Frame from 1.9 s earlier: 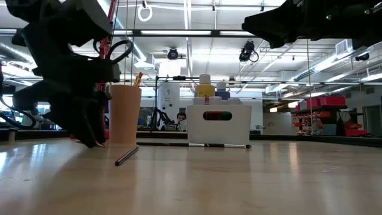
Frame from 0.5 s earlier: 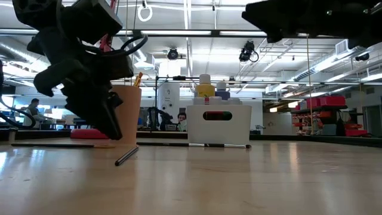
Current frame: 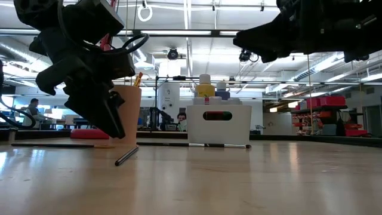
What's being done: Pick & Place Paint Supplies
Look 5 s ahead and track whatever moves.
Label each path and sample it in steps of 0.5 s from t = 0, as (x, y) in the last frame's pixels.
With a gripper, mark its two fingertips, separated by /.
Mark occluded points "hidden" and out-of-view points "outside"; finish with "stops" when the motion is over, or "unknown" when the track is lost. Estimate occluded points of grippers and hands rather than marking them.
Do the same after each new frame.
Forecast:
thin black paintbrush with gold ferrule: (63, 146) (63, 146) (63, 146) (63, 146) (63, 146) (63, 146) (68, 144) (90, 123) (134, 49) (133, 38) (128, 76)
robot's left gripper: (123, 138)/(116, 137) (118, 154)/(114, 155) (112, 157)/(107, 157) (108, 149)/(102, 150) (115, 147)/(110, 148) (116, 148)/(112, 149) (103, 156)/(103, 156) (136, 117)/(136, 117) (152, 11)/(152, 11) (147, 3)/(147, 3) (141, 47)/(142, 47)

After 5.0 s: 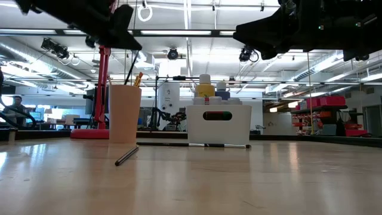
thin black paintbrush with gold ferrule: (128, 76) (127, 99) (128, 107) stops
black paintbrush with silver ferrule: (204, 145) (204, 145) (204, 145) (204, 145) (204, 145) (204, 145) (204, 142) (194, 122) (173, 83) (156, 53) (155, 60)
black paintbrush with silver ferrule: (173, 145) (173, 145) (173, 145) (173, 145) (173, 145) (173, 145) (157, 147) (115, 152) (70, 151) (33, 151) (25, 149)
black paintbrush with orange bristles: (127, 156) (127, 156) (127, 156) (127, 156) (127, 156) (127, 156) (121, 156) (92, 155) (49, 152) (12, 149) (3, 148)
robot's left gripper: (141, 47)/(142, 47) (134, 68)/(135, 67) (136, 61)/(140, 60) (144, 36)/(148, 34) (144, 36)/(148, 35) (144, 36)/(148, 35) (145, 36)/(148, 35) (155, 21)/(157, 17) (163, 46)/(161, 36) (165, 68)/(164, 57) (170, 64)/(169, 51)
robot's right gripper: (235, 31)/(232, 37) (235, 31)/(232, 37) (244, 47)/(237, 55) (260, 87)/(255, 94) (252, 136)/(251, 135) (248, 148)/(249, 147) (248, 148)/(248, 148) (233, 118)/(233, 118) (205, 47)/(205, 47) (199, 42)/(199, 42) (196, 47)/(196, 47)

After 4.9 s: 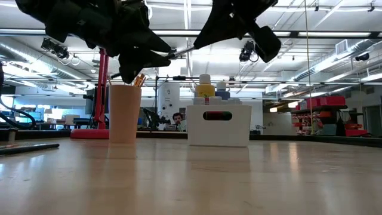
black paintbrush with silver ferrule: (155, 61) (153, 57) (148, 39) (142, 7) (138, 4) (141, 7) (143, 7) (144, 8) (148, 10) (149, 18) (150, 36)
robot's left gripper: (169, 63)/(169, 50) (171, 63)/(171, 60) (172, 64)/(172, 63) (161, 10)/(161, 9) (160, 6)/(160, 5) (161, 3)/(161, 2) (162, 4)/(162, 3) (162, 5)/(162, 4) (167, 10)/(167, 10) (167, 11)/(168, 9) (167, 17)/(168, 14)
robot's right gripper: (196, 46)/(196, 46) (192, 42)/(191, 41) (191, 38)/(189, 34) (183, 25)/(184, 24) outside outside outside outside outside outside (161, 7)/(161, 8)

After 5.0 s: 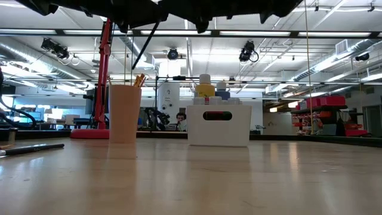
black paintbrush with silver ferrule: (150, 36) (151, 42) (150, 41) (133, 53) (127, 82) (123, 99) (123, 104) (122, 108) (122, 111) stops
robot's left gripper: (167, 17)/(168, 14) (167, 28)/(167, 28) (164, 31)/(165, 30) (145, 43)/(146, 43) (139, 68)/(141, 67) (139, 68)/(142, 67) (149, 17)/(150, 14) (116, 7)/outside outside outside outside
robot's right gripper: (161, 7)/(161, 8) (159, 10)/(160, 11) (160, 4)/(161, 9) (168, 9)/(169, 18) (168, 3)/(168, 12) (168, 4)/(168, 13) outside/(168, 9) outside/(169, 7) outside/(170, 11) outside/(171, 9) outside/(172, 10)

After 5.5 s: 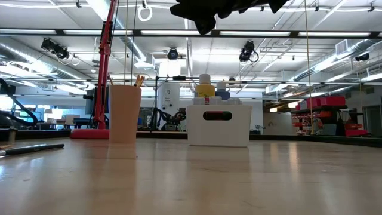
black paintbrush with orange bristles: (2, 148) (2, 148) hidden hidden hidden hidden hidden (85, 50) (115, 51) (147, 43) (161, 62)
robot's left gripper: outside outside outside outside outside outside outside (81, 34)/(81, 34) (120, 33)/(120, 33) (144, 32)/(144, 32) (147, 26)/(144, 30)
robot's right gripper: outside/(172, 11) outside/(172, 11) outside/(172, 11) outside/(172, 11) outside/(172, 11) outside/(172, 11) outside/(170, 6) (153, 22)/(152, 41) (131, 18)/(130, 39) (131, 19)/(130, 37) (134, 35)/(133, 39)

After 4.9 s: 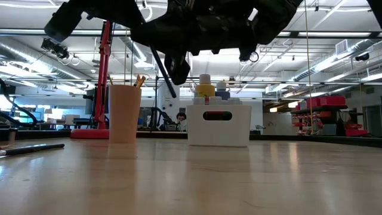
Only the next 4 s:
black paintbrush with orange bristles: (160, 65) (167, 45) (174, 25) (173, 17) (171, 12) (169, 9) (170, 11) stops
robot's left gripper: (145, 28)/(143, 31) (139, 10)/(136, 17) (113, 16)/(114, 15) outside outside (168, 8)/(167, 2) (172, 8)/(172, 1) (173, 2)/outside (172, 5)/(172, 4)
robot's right gripper: (133, 32)/(133, 36) (144, 40)/(144, 41) outside outside outside outside outside outside outside

